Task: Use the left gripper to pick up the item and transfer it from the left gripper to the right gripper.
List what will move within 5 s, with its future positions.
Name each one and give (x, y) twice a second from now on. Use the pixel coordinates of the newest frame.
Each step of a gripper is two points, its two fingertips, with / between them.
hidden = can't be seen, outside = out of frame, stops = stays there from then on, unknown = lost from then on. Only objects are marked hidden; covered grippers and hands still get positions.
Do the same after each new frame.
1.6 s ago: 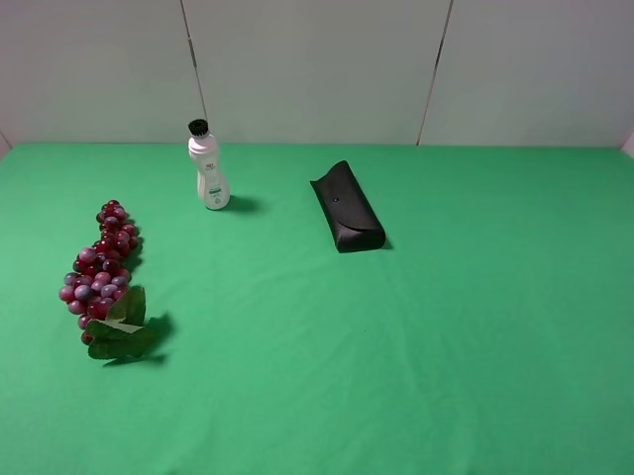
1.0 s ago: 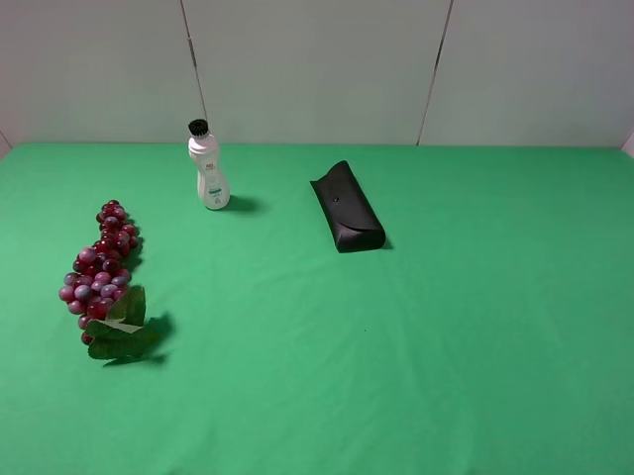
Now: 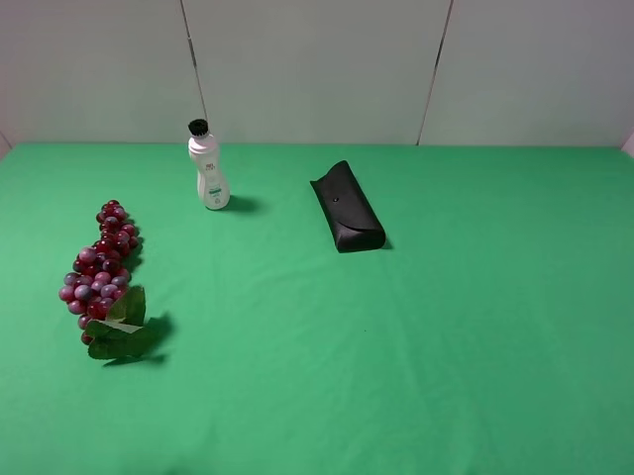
bunch of red grapes with leaves: (105, 280) (105, 280) (105, 280) (106, 281) (109, 285) (115, 289) (122, 293) (128, 284) (135, 251) (142, 217) (169, 192)
left gripper: outside outside outside (52, 318)/(145, 297) (76, 321)/(169, 304) (92, 315)/(166, 302) (106, 306)/(154, 298) (117, 286)/(149, 282) (123, 247)/(154, 248) (129, 207)/(160, 213) (156, 180)/(183, 191)

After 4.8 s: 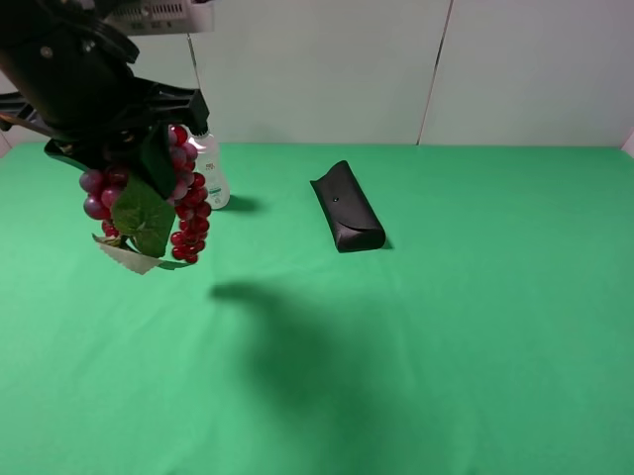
bunch of red grapes with leaves: (152, 199) (194, 182) (236, 166) (278, 152) (305, 156) (322, 155) stops
left gripper: (139, 185)/(168, 196) (181, 172)/(206, 184) (224, 159)/(243, 172) (266, 148)/(281, 162) (289, 150)/(304, 169) (299, 148)/(314, 167) (303, 145)/(318, 164) stops
right gripper: outside outside outside outside (612, 208)/(632, 158) (563, 174)/(632, 133) (474, 177)/(540, 128) (396, 213)/(447, 156) (348, 215)/(396, 159) (338, 204)/(379, 156) (344, 193)/(371, 163)

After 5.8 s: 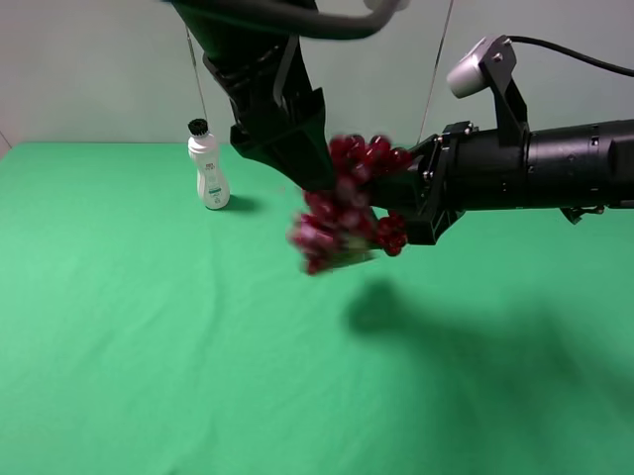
bunch of red grapes with leaves: (347, 206) (351, 208) (356, 210) (356, 211) (354, 211) (353, 212) (354, 212) (356, 214) (374, 212) (408, 221) (452, 240)
left gripper: (292, 150)/(323, 189) (262, 130)/(289, 164) (232, 110)/(254, 140) (139, 134)/(167, 160) outside outside outside outside outside outside outside
right gripper: (355, 191)/(369, 175) (355, 191)/(369, 175) (355, 191)/(369, 175) (355, 191)/(369, 175) (355, 191)/(369, 175) (355, 191)/(369, 175) (356, 191)/(370, 175) (358, 191)/(371, 175) (377, 192)/(389, 177) (408, 203)/(420, 190) (449, 223)/(462, 212)

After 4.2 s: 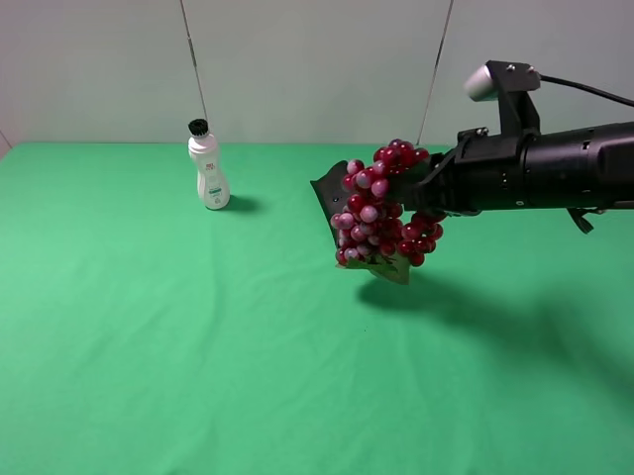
bunch of red grapes with leaves: (384, 212) (429, 230) (473, 249) (509, 266) (509, 281) (509, 288) stops
right gripper: (387, 193)/(398, 178) (428, 213)/(440, 201) (468, 233)/(482, 223) (499, 257)/(516, 249) (490, 295)/(520, 284) (474, 305)/(542, 298) (485, 267)/(561, 263) (542, 198)/(609, 194) (599, 167)/(632, 161) outside outside

